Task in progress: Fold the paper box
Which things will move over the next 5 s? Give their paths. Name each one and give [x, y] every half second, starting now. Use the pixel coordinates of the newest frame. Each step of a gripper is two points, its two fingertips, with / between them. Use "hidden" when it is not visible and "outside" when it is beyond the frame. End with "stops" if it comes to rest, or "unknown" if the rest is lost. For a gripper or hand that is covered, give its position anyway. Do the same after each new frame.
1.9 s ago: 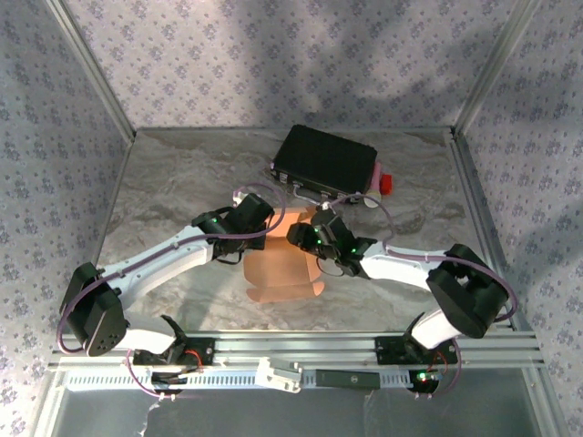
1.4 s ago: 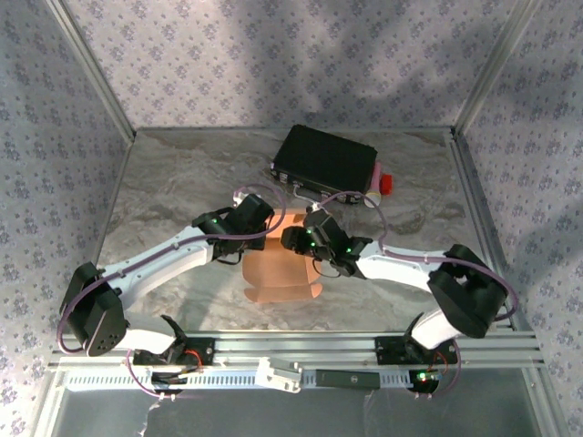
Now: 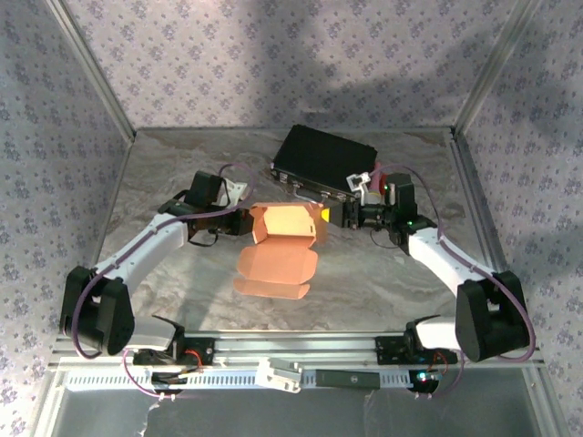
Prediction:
orange cardboard box: [281, 248] [284, 250] [287, 253] [288, 255] [288, 254] [290, 252] [290, 253] [290, 253] [290, 252] [288, 255] [284, 259]
robot's left gripper: [254, 225]/[254, 225] [255, 227]/[255, 227] [257, 231]/[257, 231] [256, 237]/[256, 237] stops
robot's right gripper: [322, 214]/[325, 213] [307, 223]/[313, 221] [306, 224]/[314, 221] [307, 225]/[309, 225] [305, 225]/[306, 224] [305, 220]/[309, 219] [304, 217]/[309, 217] [305, 215]/[307, 214] [306, 214]/[308, 213] [305, 216]/[309, 215] [299, 236]/[311, 233]

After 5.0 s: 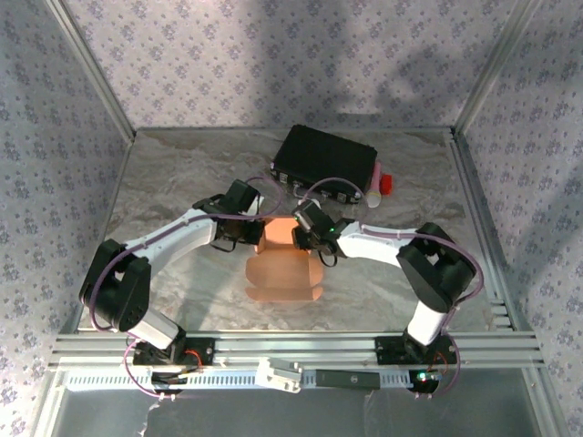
orange cardboard box: [284, 259] [284, 259] [286, 258] [288, 255] [288, 256] [286, 257] [286, 258] [287, 256] [286, 253] [286, 250] [285, 248]
robot's right gripper: [299, 236]/[311, 233] [306, 240]/[318, 239] [308, 240]/[314, 239] [308, 235]/[313, 235] [313, 235]/[314, 235] [303, 234]/[316, 233] [311, 233]/[320, 232] stops

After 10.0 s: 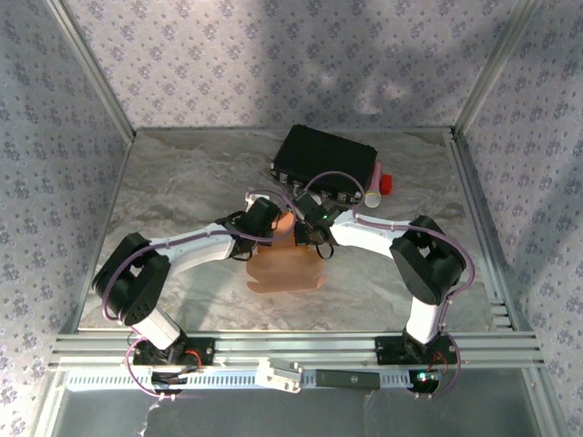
orange cardboard box: [283, 252] [283, 252] [283, 251] [281, 250] [281, 248] [281, 247] [280, 228] [281, 226] [282, 226] [279, 228] [266, 226]
robot's left gripper: [255, 227]/[263, 228] [258, 225]/[258, 225] [250, 226]/[259, 227] [249, 216]/[265, 218] [248, 221]/[261, 223] [243, 218]/[259, 217] [234, 251]/[252, 244] [250, 248]/[266, 237] [256, 245]/[264, 239] [255, 247]/[255, 247] [241, 238]/[241, 238]
robot's right gripper: [306, 234]/[307, 233] [307, 234]/[308, 234] [307, 234]/[308, 234] [305, 234]/[306, 234] [305, 235]/[306, 235] [306, 236]/[307, 236] [306, 235]/[307, 235] [309, 239]/[310, 240] [306, 240]/[307, 241] [300, 238]/[308, 246] [295, 218]/[314, 234]

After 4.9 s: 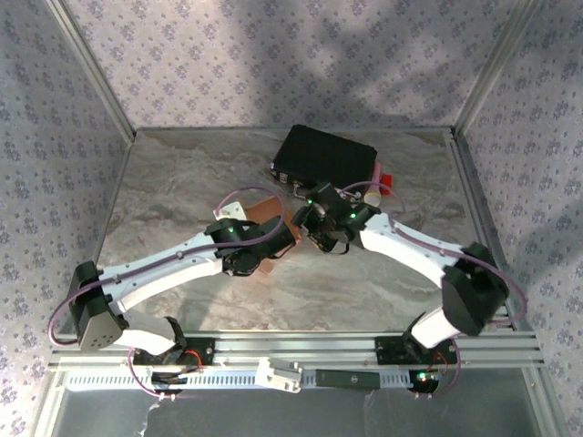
orange cardboard box: [270, 228] [252, 221] [280, 240] [274, 249] [267, 250] [267, 249] [269, 250] [269, 252] [267, 253] [264, 255] [261, 257]
robot's left gripper: [243, 240]/[243, 240] [232, 220]/[232, 220] [262, 222]/[262, 222] [265, 226]/[265, 226] [263, 221]/[263, 221] [264, 221]/[264, 221] [267, 224]/[267, 224] [266, 219]/[268, 230] [230, 212]/[240, 224] [223, 217]/[237, 228] [221, 208]/[236, 220]
robot's right gripper: [296, 225]/[313, 241] [297, 205]/[317, 208] [307, 230]/[324, 216] [306, 229]/[322, 212] [295, 230]/[306, 215] [297, 229]/[304, 218] [296, 230]/[304, 219] [295, 228]/[300, 220] [291, 234]/[296, 226] [288, 236]/[292, 228] [284, 231]/[287, 224]

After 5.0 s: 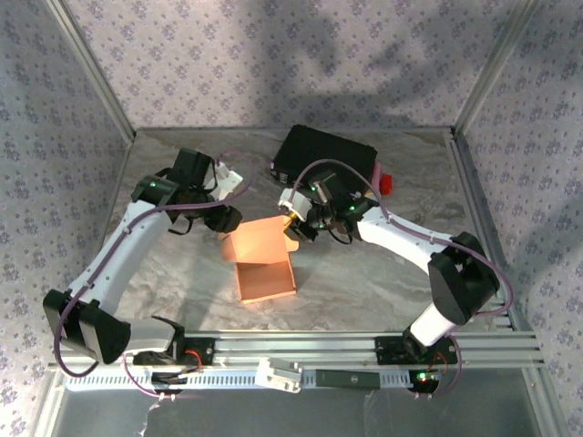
orange cardboard box: [261, 257] [269, 253] [278, 250] [282, 247] [282, 244] [281, 244] [281, 244] [280, 244] stops
robot's left gripper: [221, 208]/[236, 220] [206, 215]/[225, 225] [213, 224]/[231, 236] [234, 233]/[247, 244] [246, 237]/[251, 241] [241, 236]/[248, 242] [244, 233]/[246, 234] [246, 231]/[247, 232] [245, 231]/[248, 233] [241, 234]/[247, 240] [243, 238]/[244, 238]
robot's right gripper: [284, 231]/[287, 224] [285, 230]/[285, 230] [298, 224]/[298, 223] [304, 220]/[305, 220] [302, 216]/[303, 216] [303, 217]/[304, 216] [303, 218]/[304, 217] [303, 220]/[305, 216] [305, 224]/[307, 221] stops

